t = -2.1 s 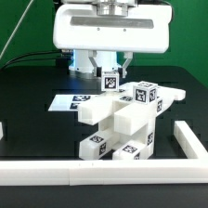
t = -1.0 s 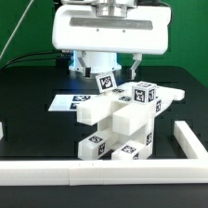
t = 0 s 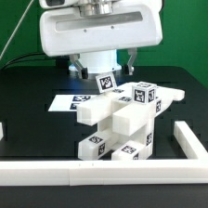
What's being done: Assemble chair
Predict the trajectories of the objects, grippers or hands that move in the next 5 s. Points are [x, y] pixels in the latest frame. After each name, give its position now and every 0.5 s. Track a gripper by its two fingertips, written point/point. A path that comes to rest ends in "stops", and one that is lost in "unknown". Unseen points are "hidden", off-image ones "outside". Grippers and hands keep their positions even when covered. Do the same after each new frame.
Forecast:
white tagged cube nut: [106, 84] [107, 84] [107, 84] [107, 84] [106, 84] [104, 85] [103, 85] [103, 85] stops
white toy chair assembly: [128, 119] [128, 119] [128, 119] [128, 119] [127, 119] [125, 119] [123, 119] stops
gripper: [87, 78]/[123, 74] [91, 81]/[127, 79] [100, 80]/[116, 79] [100, 80]/[116, 79] [100, 80]/[115, 80] [100, 80]/[111, 81] [98, 81]/[105, 83] [100, 81]/[103, 83] [93, 81]/[117, 84] [87, 83]/[120, 83] [89, 84]/[113, 84]

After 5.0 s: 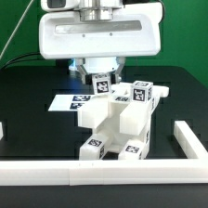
white tagged cube nut: [102, 85] [103, 86] [105, 87] [107, 87] [109, 88] [111, 90] [110, 90] [111, 90] [113, 90] stops
white toy chair assembly: [123, 119] [124, 120] [125, 120] [127, 120] [129, 121] [132, 121] [132, 121] [133, 121] [135, 121] stops
gripper: [89, 84]/[113, 84] [94, 84]/[108, 85] [98, 84]/[108, 85] [101, 85]/[106, 87] [107, 85]/[106, 87] [109, 84]/[105, 89] [105, 84]/[121, 88] [101, 85]/[128, 88] [100, 88]/[138, 88] [97, 88]/[135, 87] [106, 88]/[125, 88]

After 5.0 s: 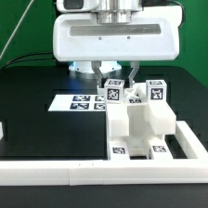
gripper: [106, 88]/[125, 88] [110, 88]/[125, 89] [115, 88]/[124, 89] [102, 88]/[135, 90] [94, 89]/[133, 89] [99, 89]/[126, 90] [107, 89]/[122, 90] [111, 89]/[122, 91] [107, 87]/[127, 92] [99, 87]/[135, 89] [92, 93]/[132, 93]

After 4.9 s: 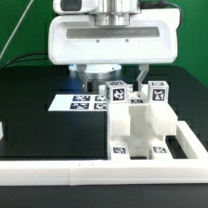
white tagged cube nut: [116, 92] [116, 92] [115, 92] [117, 92] [120, 92] [122, 93] [122, 93] [123, 93] [123, 93] [123, 92] [129, 93]
white toy chair assembly: [137, 122] [138, 122] [138, 122] [138, 122] [140, 122] [142, 122] [143, 122] [143, 122] [143, 122] [145, 122] [152, 121]
gripper: [94, 90]/[133, 90] [103, 94]/[121, 94] [107, 93]/[122, 95] [110, 92]/[119, 95] [118, 93]/[120, 96] [125, 93]/[120, 97] [126, 92]/[128, 98] [120, 93]/[138, 98] [110, 95]/[141, 98] [120, 96]/[131, 98] [130, 96]/[136, 99]

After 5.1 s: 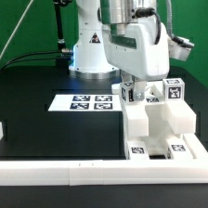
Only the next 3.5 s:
white tagged cube nut: [131, 93] [134, 92] [137, 92] [138, 93] [138, 93] [138, 93] [138, 91] [137, 90]
white toy chair assembly: [153, 121] [156, 121] [158, 122] [159, 122] [159, 122] [159, 122] [159, 121] [158, 120]
gripper: [131, 96]/[136, 99] [137, 96]/[137, 100] [140, 95]/[138, 100] [141, 93]/[137, 103] [134, 87]/[151, 93] [125, 90]/[158, 94] [130, 94]/[155, 96] [131, 93]/[146, 96]

